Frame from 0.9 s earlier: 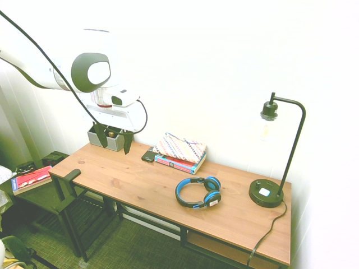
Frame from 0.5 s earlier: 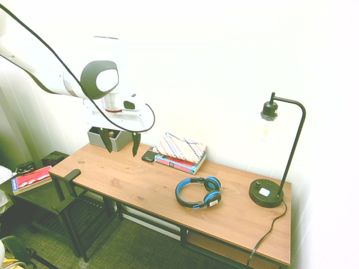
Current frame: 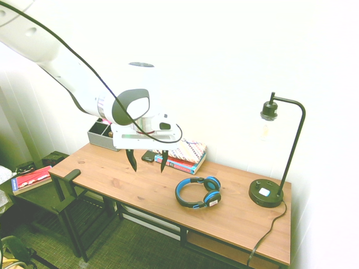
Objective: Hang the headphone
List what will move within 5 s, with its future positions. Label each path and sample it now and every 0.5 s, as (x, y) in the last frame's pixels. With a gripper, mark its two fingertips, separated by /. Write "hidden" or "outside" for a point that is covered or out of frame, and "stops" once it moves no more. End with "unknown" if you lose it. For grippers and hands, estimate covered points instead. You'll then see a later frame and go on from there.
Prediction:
blue and black headphones: (199, 193) (199, 193) (199, 193) (199, 193) (199, 194) (197, 195) (181, 178) (125, 164) (83, 182) (47, 207) (45, 220)
gripper: (164, 172)/(140, 171) (177, 190)/(155, 189) (189, 194)/(167, 193) (186, 194)/(171, 193) (182, 196)/(175, 196) (177, 195)/(176, 195) (160, 162)/(160, 162) (112, 139)/(112, 139) (61, 167)/(61, 167) (34, 188)/(34, 188) (32, 202)/(32, 202)

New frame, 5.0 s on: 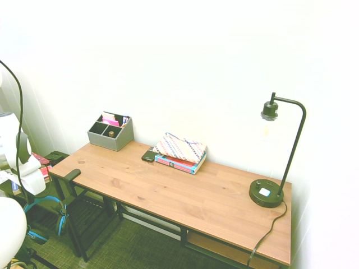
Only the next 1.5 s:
blue and black headphones: (45, 220) (54, 215) (63, 215) (72, 216)
gripper: (32, 202)/(32, 202) (42, 200)/(42, 200) (47, 202)/(47, 202) (44, 198)/(44, 198)

